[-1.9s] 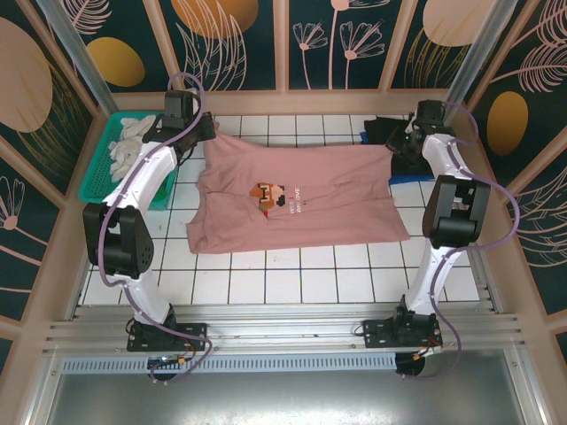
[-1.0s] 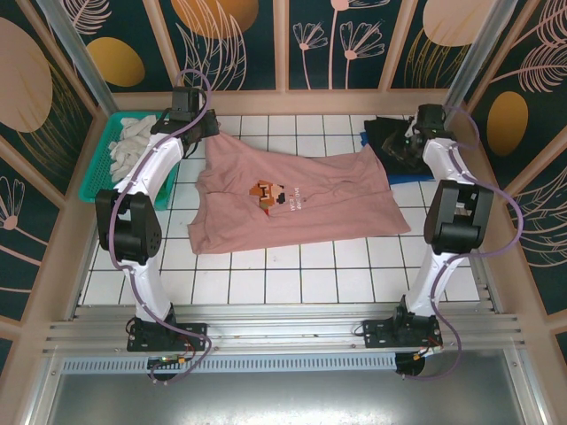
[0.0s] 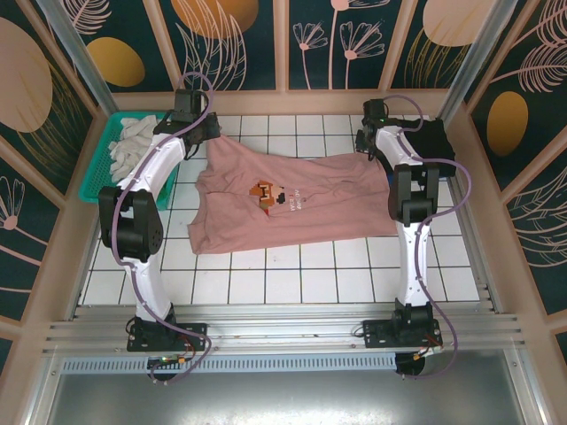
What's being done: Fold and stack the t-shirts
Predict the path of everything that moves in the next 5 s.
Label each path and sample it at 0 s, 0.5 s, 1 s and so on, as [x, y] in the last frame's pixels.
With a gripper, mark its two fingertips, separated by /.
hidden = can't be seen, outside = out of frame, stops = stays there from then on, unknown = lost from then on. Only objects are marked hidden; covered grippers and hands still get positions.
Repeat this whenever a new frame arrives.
pink t-shirt: [292, 198] [292, 198] [292, 198] [292, 198] [292, 198] [292, 198] [292, 196] [292, 185] [296, 198] [297, 204] [299, 208]
robot's left gripper: [208, 125]/[208, 125] [208, 126]/[208, 126] [208, 124]/[208, 124] [209, 126]/[209, 126] [209, 125]/[209, 125] [209, 126]/[209, 126] [207, 116]/[207, 116] [206, 108]/[206, 108] [206, 158]/[206, 158] [202, 197]/[202, 197] [216, 219]/[216, 219]
robot's right gripper: [364, 148]/[372, 149] [366, 146]/[368, 146] [366, 147]/[369, 147] [365, 143]/[375, 144] [365, 149]/[372, 150] [367, 149]/[368, 149] [368, 138]/[368, 138] [386, 127]/[386, 127] [379, 160]/[379, 160] [392, 180]/[393, 180] [391, 180]/[394, 182]

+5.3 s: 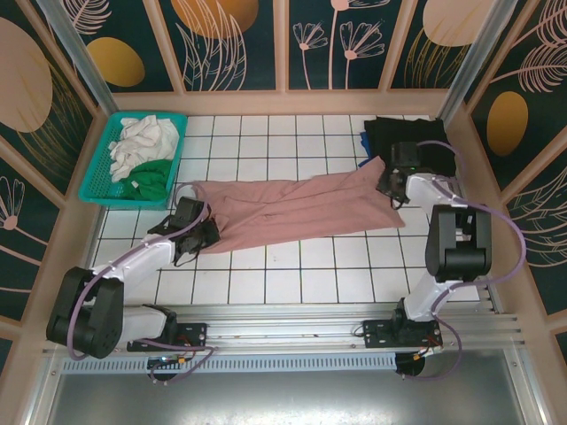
pink t-shirt: [299, 209] [298, 211] [298, 218] [301, 220] [306, 220] [308, 219] [316, 218] [314, 217] [313, 215] [306, 211] [299, 208]
robot's left gripper: [213, 234]/[213, 234] [210, 230]/[223, 223] [217, 209]/[228, 205] [210, 228]/[210, 228] [205, 233]/[211, 230] [230, 192]/[239, 188] [226, 193]/[230, 191] [233, 189]/[243, 185] [250, 203]/[260, 199] [262, 143]/[274, 139] [256, 149]/[271, 144]
robot's right gripper: [384, 186]/[394, 191] [358, 189]/[367, 193] [366, 206]/[375, 212] [373, 208]/[384, 215] [374, 202]/[385, 209] [375, 196]/[387, 205] [390, 197]/[405, 214] [362, 211]/[381, 223] [356, 212]/[376, 223] [305, 239]/[330, 244] [309, 238]/[330, 240]

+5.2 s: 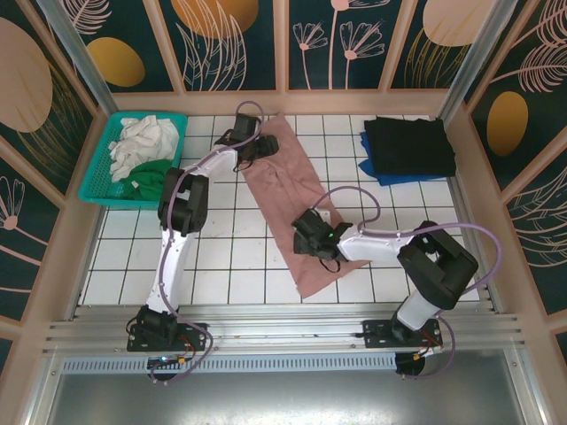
pink t-shirt: [297, 206] [269, 212] [269, 212] [268, 212] [268, 208] [269, 189] [270, 174] stops
robot's left gripper: [259, 150]/[273, 145] [242, 131]/[261, 127] [222, 242]/[239, 238] [225, 284]/[239, 281] [236, 287]/[236, 287] [244, 208]/[244, 208] [246, 173]/[246, 172] [233, 168]/[243, 163] [224, 201]/[240, 195] [233, 215]/[240, 213] [240, 214]/[240, 214]
robot's right gripper: [301, 243]/[322, 244] [249, 257]/[275, 256] [296, 276]/[317, 277] [300, 287]/[314, 288] [298, 283]/[298, 283] [291, 214]/[291, 214] [297, 167]/[297, 167] [296, 161]/[306, 164] [302, 210]/[314, 212] [295, 207]/[306, 208] [302, 214]/[302, 214]

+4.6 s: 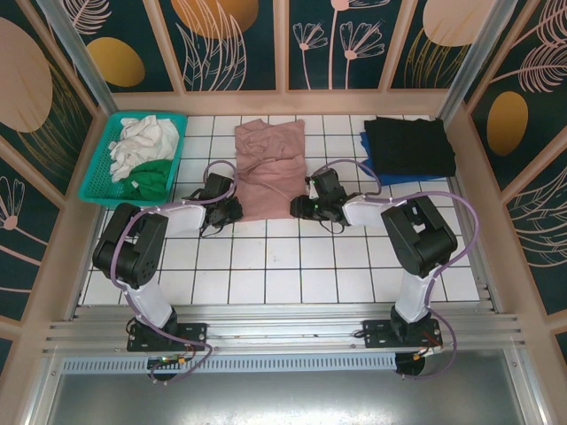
pink t-shirt: [269, 170] [274, 173] [269, 185] [265, 190] [268, 197] [268, 204] [268, 209] stops
robot's left gripper: [236, 214]/[239, 213] [238, 214]/[238, 214] [230, 232]/[230, 232] [227, 236]/[227, 236] [228, 239]/[228, 239] [216, 249]/[231, 243] [223, 226]/[236, 222] [229, 224]/[229, 224] [225, 232]/[225, 232] [214, 245]/[226, 241] [225, 219]/[241, 215]
robot's right gripper: [293, 209]/[302, 210] [305, 211]/[305, 211] [323, 230]/[331, 231] [295, 234]/[297, 234] [310, 235]/[310, 235] [307, 230]/[318, 230] [293, 223]/[308, 225] [298, 231]/[301, 231] [305, 228]/[305, 228] [307, 243]/[315, 244] [304, 220]/[315, 222]

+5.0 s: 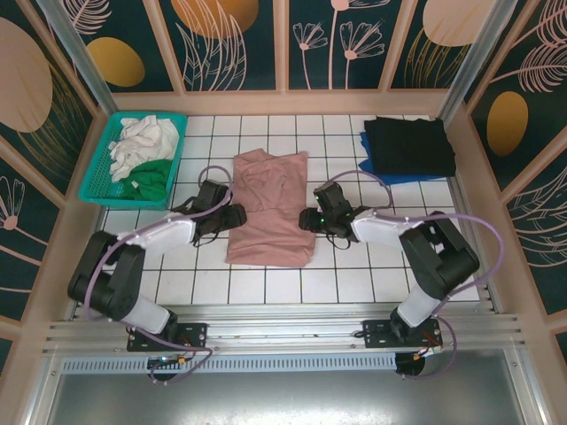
robot's left gripper: [225, 220]/[240, 215] [239, 211]/[242, 211] [236, 205]/[238, 205] [229, 216]/[238, 215] [230, 216]/[230, 216] [226, 206]/[226, 206] [227, 185]/[227, 185] [218, 195]/[236, 191] [232, 245]/[243, 243] [227, 254]/[233, 253] [220, 265]/[233, 260]
robot's right gripper: [304, 220]/[315, 222] [306, 217]/[311, 218] [304, 210]/[304, 210] [302, 210]/[302, 210] [302, 210]/[302, 210] [296, 207]/[296, 207] [290, 198]/[290, 198] [303, 197]/[311, 199] [282, 237]/[289, 236] [297, 249]/[312, 247] [291, 273]/[309, 268]

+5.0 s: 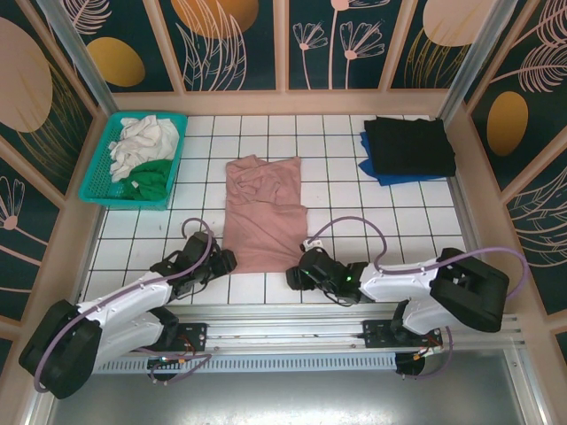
pink t-shirt: [264, 216] [264, 216] [263, 205] [260, 194] [265, 182] [267, 181] [269, 187] [276, 205] [279, 206] [281, 202] [299, 212]
robot's left gripper: [220, 265]/[233, 260] [230, 264]/[230, 264] [231, 228]/[231, 228] [216, 181]/[216, 181] [228, 149]/[229, 149] [219, 161]/[236, 154] [231, 196]/[246, 191] [228, 218]/[247, 214] [251, 215]/[269, 212] [250, 225]/[265, 222] [244, 196]/[264, 194]
robot's right gripper: [291, 273]/[309, 268] [296, 262]/[296, 262] [290, 239]/[290, 239] [295, 187]/[295, 187] [301, 161]/[301, 161] [305, 160]/[316, 162] [296, 184]/[302, 185] [290, 202]/[302, 202] [296, 211]/[308, 211] [285, 171]/[298, 172] [313, 210]/[325, 211]

